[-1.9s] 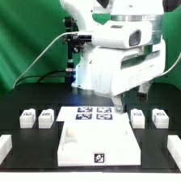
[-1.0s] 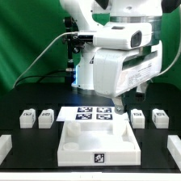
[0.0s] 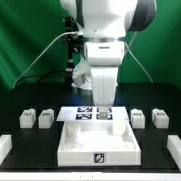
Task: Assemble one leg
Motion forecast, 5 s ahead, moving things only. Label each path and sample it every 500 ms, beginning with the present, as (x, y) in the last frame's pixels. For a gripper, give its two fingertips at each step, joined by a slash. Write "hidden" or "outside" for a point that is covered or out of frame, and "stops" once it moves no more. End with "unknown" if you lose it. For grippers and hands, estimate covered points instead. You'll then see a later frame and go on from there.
white square tabletop: (98, 143) (98, 143) (96, 143) (95, 143) (102, 145) (130, 154) (136, 155) stops
robot gripper: (104, 119)/(104, 106) (100, 130)/(100, 119) (99, 132)/(99, 126) (99, 131)/(99, 128) (104, 132)/(104, 128) (128, 143)/(128, 139) (134, 144)/(133, 140) (135, 146)/(134, 138) (135, 149)/(134, 136) (135, 150)/(133, 136) (136, 140)/(137, 126)

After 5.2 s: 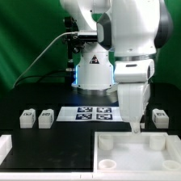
white tagged table leg: (160, 119) (160, 119) (160, 119) (160, 119) (160, 119) (160, 119) (162, 118) (164, 111) (164, 101) (165, 92) (158, 92)
robot gripper: (136, 134)/(140, 120) (147, 125)/(171, 114) (151, 120)/(179, 117) (152, 118)/(179, 115) (151, 117)/(179, 115) (151, 119)/(179, 118) (155, 120)/(171, 119) (156, 112)/(171, 110) (157, 101)/(172, 100) (157, 91)/(173, 89) (149, 87)/(167, 85)

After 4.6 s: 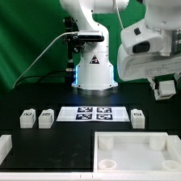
white tagged table leg: (165, 90) (156, 92) (146, 94) (174, 121) (176, 139) (175, 143) (174, 147) (173, 148) stops
robot gripper: (157, 89)/(174, 87) (147, 87)/(165, 84) (136, 85)/(156, 82) (163, 111)/(179, 107) (166, 128)/(179, 125) (165, 132)/(179, 130) (164, 136)/(179, 134) (160, 138)/(179, 135) (154, 140)/(179, 136) (152, 136)/(179, 131) (150, 138)/(179, 132)

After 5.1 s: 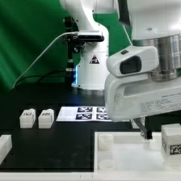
white tagged table leg: (173, 149) (173, 149) (172, 149) (170, 148) (170, 147) (170, 147) (170, 147) (170, 147) (169, 147) (173, 148) (173, 148)
robot gripper: (150, 139)/(179, 132) (156, 138)/(179, 134) (161, 137)/(179, 136) (160, 133)/(179, 138) (161, 130)/(179, 142) (163, 127)/(179, 146) (152, 134)/(179, 139) (151, 138)/(179, 135) (158, 134)/(179, 138) (173, 133)/(179, 143) (166, 133)/(179, 146)

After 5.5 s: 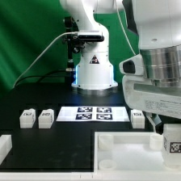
robot gripper: (159, 133)/(179, 148) (160, 135)/(179, 145) (160, 136)/(179, 142) (163, 133)/(178, 144) (163, 132)/(179, 146) (157, 135)/(179, 144) (155, 141)/(179, 141) (158, 140)/(179, 142) (160, 137)/(172, 147) (161, 135)/(176, 151) (157, 137)/(179, 150)

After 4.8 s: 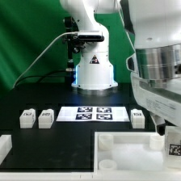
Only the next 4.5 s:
robot gripper: (161, 135)/(179, 152) (150, 141)/(179, 147) (157, 140)/(179, 148) (164, 139)/(176, 149) (167, 137)/(175, 151) (164, 137)/(178, 152) (155, 142)/(179, 151) (153, 146)/(179, 150) (158, 144)/(177, 154) (166, 139)/(165, 153)

